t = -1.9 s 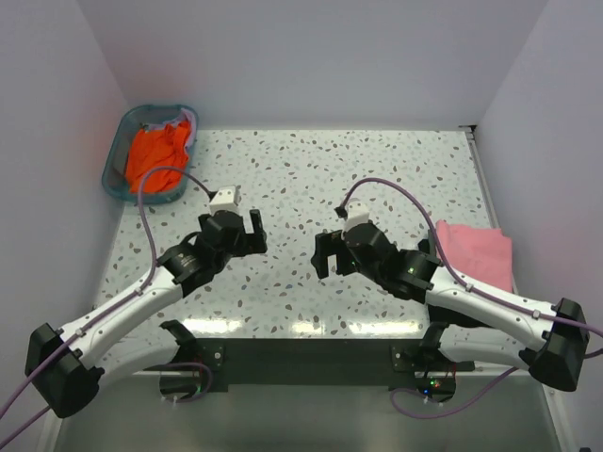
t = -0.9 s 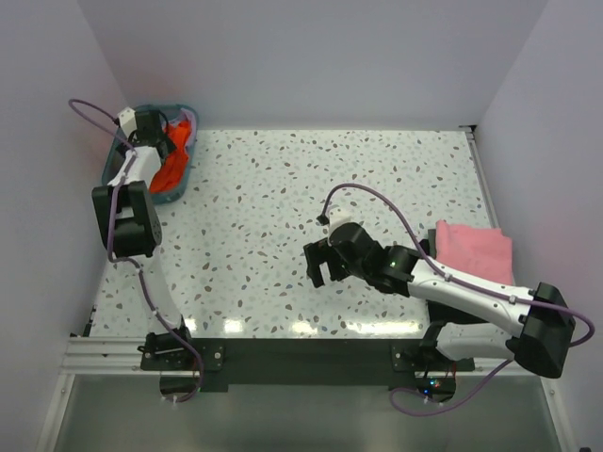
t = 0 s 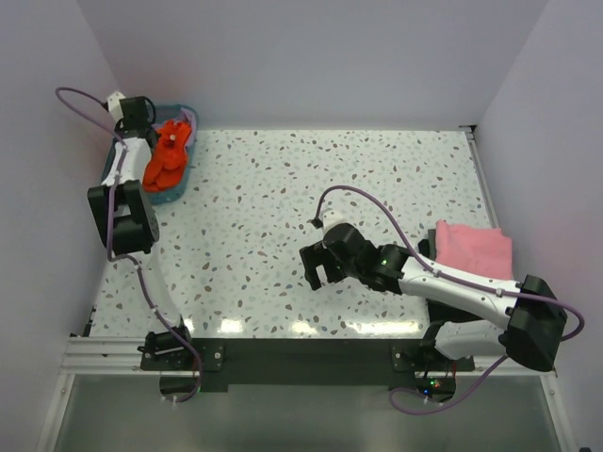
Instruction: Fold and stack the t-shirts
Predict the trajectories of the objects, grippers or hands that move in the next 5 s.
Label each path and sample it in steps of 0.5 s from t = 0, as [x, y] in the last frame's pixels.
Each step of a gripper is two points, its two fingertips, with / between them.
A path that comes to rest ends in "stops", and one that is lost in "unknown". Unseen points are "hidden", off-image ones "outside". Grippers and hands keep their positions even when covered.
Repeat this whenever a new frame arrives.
orange t-shirt: [161, 156] [158, 121] [199, 112] [281, 240] [281, 240] [281, 240] [281, 240] [281, 240] [285, 234] [292, 218] [298, 209]
robot's left gripper: [146, 140]/[146, 140] [118, 71]/[118, 71] [168, 16]/[168, 16] [239, 155]/[257, 146] [245, 215]/[252, 212] [235, 248]/[241, 245] [220, 249]/[226, 245] [229, 256]/[238, 250] [242, 258]/[254, 252] [247, 225]/[247, 225] [227, 197]/[227, 197]
robot's right gripper: [306, 276]/[334, 261] [304, 273]/[332, 258] [313, 257]/[344, 243] [331, 247]/[365, 239] [305, 256]/[333, 248] [264, 237]/[283, 231] [257, 239]/[268, 235] [269, 231]/[270, 231] [318, 175]/[318, 175] [354, 167]/[354, 167] [388, 157]/[389, 158]

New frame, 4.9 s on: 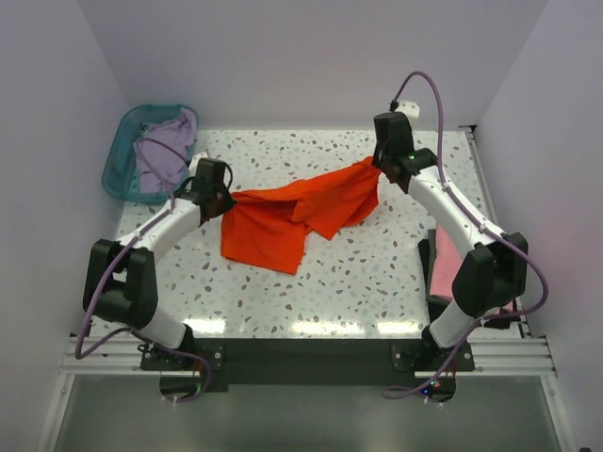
orange t-shirt: [297, 211] [303, 192] [303, 192] [302, 191] [302, 190] [302, 197] [317, 202] [327, 204] [320, 205] stops
robot's left gripper: [229, 204]/[229, 204] [232, 149]/[246, 144] [247, 223]/[260, 219] [244, 235]/[261, 230] [252, 223]/[253, 223] [235, 203]/[235, 203] [211, 195]/[211, 195] [206, 203]/[206, 203] [196, 205]/[211, 194] [199, 241]/[210, 231] [197, 247]/[207, 237]
robot's right gripper: [387, 156]/[387, 156] [394, 158]/[395, 158] [371, 175]/[391, 179] [324, 215]/[339, 215] [322, 222]/[330, 222] [345, 198]/[345, 198] [403, 142]/[403, 142] [380, 116]/[401, 122] [352, 188]/[376, 191] [281, 253]/[298, 247] [274, 258]/[290, 252]

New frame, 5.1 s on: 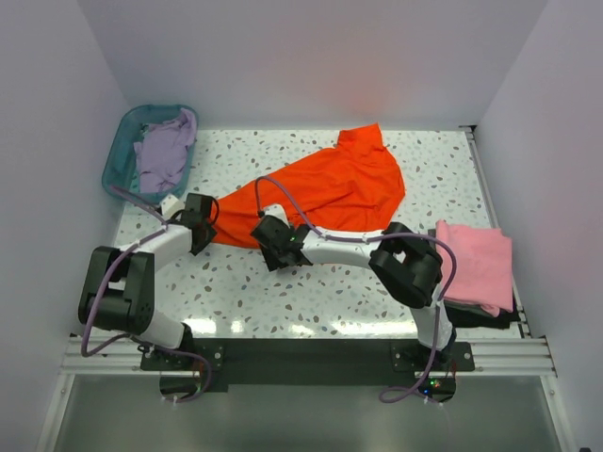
orange t-shirt: [320, 205] [322, 203] [319, 193] [312, 213] [299, 182] [293, 127] [294, 126] [295, 192] [293, 206] stops
robot's left gripper: [198, 244]/[205, 236] [201, 233]/[201, 233] [177, 209]/[177, 209] [132, 157]/[132, 157] [176, 113]/[176, 113] [177, 40]/[177, 40] [175, 118]/[175, 118] [182, 219]/[182, 219] [181, 243]/[181, 243] [181, 239]/[181, 239] [184, 234]/[184, 233]
robot's right gripper: [274, 261]/[290, 254] [312, 247]/[312, 247] [385, 216]/[385, 216] [486, 159]/[486, 159] [382, 73]/[382, 73] [407, 30]/[407, 30] [407, 107]/[407, 107] [394, 234]/[394, 234] [390, 241]/[390, 241] [378, 209]/[378, 209] [378, 203]/[378, 203]

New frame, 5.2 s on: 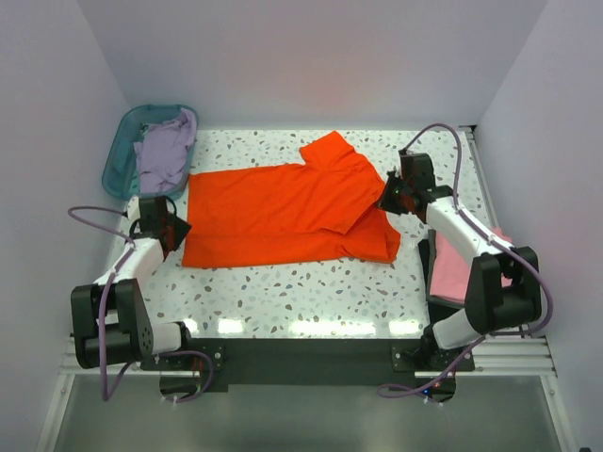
robot's left gripper: [181, 236]/[187, 228] [187, 226]/[199, 213] [201, 256]/[211, 245] [200, 253]/[210, 242] [199, 254]/[209, 243] [199, 255]/[209, 244] [199, 255]/[209, 244] [196, 257]/[210, 242] [189, 264]/[202, 248] [187, 273]/[198, 258] [185, 270]/[196, 255]
robot's right gripper: [377, 205]/[377, 205] [370, 197]/[370, 197] [362, 193]/[362, 193] [354, 194]/[369, 195] [340, 222]/[354, 222] [333, 219]/[338, 219] [321, 204]/[328, 206] [308, 189]/[327, 192] [364, 217]/[377, 221] [388, 246]/[397, 250] [385, 248]/[394, 252]

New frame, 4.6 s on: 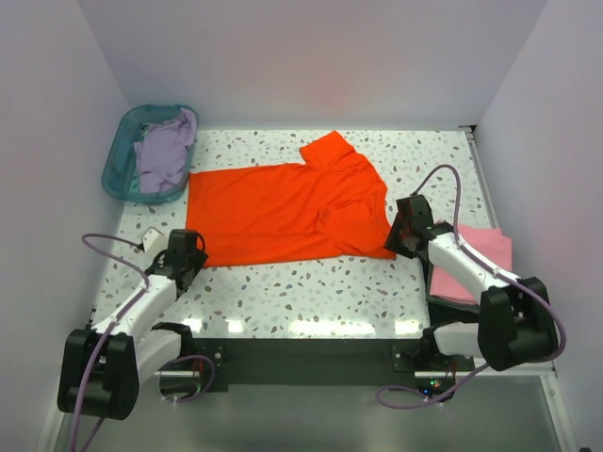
orange t-shirt: [292, 208] [292, 208] [294, 212] [295, 217] [295, 226] stops
robot's left gripper: [187, 272]/[198, 257] [186, 268]/[195, 254] [189, 260]/[189, 260] [185, 268]/[185, 268] [183, 282]/[185, 277] [170, 251]/[183, 232] [179, 193]/[194, 184] [190, 191]/[202, 183] [194, 193]/[201, 187] [197, 191]/[198, 189] [197, 190]/[197, 190]
robot's right gripper: [387, 246]/[396, 249] [385, 249]/[393, 252] [390, 251]/[390, 251] [401, 248]/[401, 248] [405, 251]/[413, 253] [387, 209]/[408, 216] [361, 151]/[377, 155] [353, 149]/[367, 154] [352, 156]/[367, 159] [352, 163]/[366, 165] [357, 164]/[357, 164]

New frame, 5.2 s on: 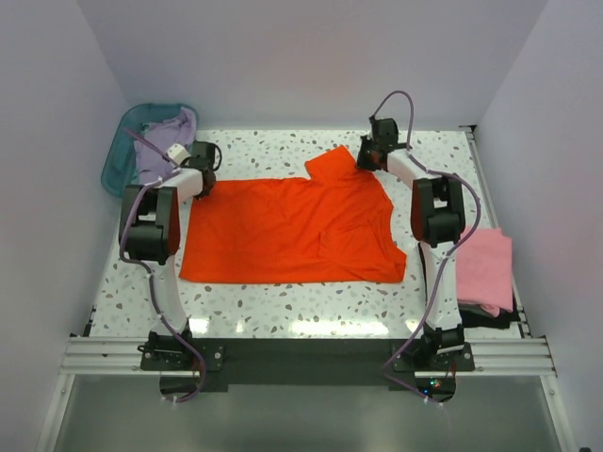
orange t-shirt: [294, 226] [294, 226] [294, 226] [294, 226] [295, 225] [294, 227] [294, 229] [293, 235] [293, 241] stops
robot's left gripper: [198, 190]/[198, 190] [195, 189]/[201, 183] [197, 179]/[205, 171] [198, 189]/[205, 181] [202, 185]/[202, 185] [201, 191]/[201, 191] [196, 186]/[196, 186] [194, 192]/[194, 192] [190, 205]/[190, 205] [182, 238]/[194, 222] [195, 227]/[204, 216]
robot's right gripper: [358, 165]/[358, 165] [358, 162]/[358, 162] [358, 162]/[358, 162] [356, 162]/[356, 162] [356, 162]/[356, 162] [359, 156]/[359, 156] [366, 159]/[366, 159] [374, 175]/[374, 175] [378, 197]/[378, 197] [378, 225]/[383, 226] [368, 211]/[379, 214]

